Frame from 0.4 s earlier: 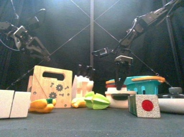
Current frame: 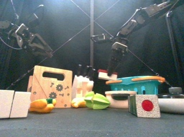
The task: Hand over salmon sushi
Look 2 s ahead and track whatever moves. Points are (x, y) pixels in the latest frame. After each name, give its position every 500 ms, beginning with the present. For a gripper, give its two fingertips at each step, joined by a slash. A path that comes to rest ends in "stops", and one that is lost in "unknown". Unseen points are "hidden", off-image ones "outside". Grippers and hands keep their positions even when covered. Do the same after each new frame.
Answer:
red and white salmon sushi: (108, 75) (85, 60) (79, 59) (75, 59) (75, 59)
left gripper: (52, 56)/(53, 52) (57, 52)/(55, 43) (63, 55)/(64, 48) (68, 57)/(69, 52) (71, 58)/(70, 56)
right gripper: (109, 76)/(109, 75) (86, 61)/(87, 60) (80, 60)/(81, 60) (76, 60)/(78, 59) (76, 60)/(77, 59)

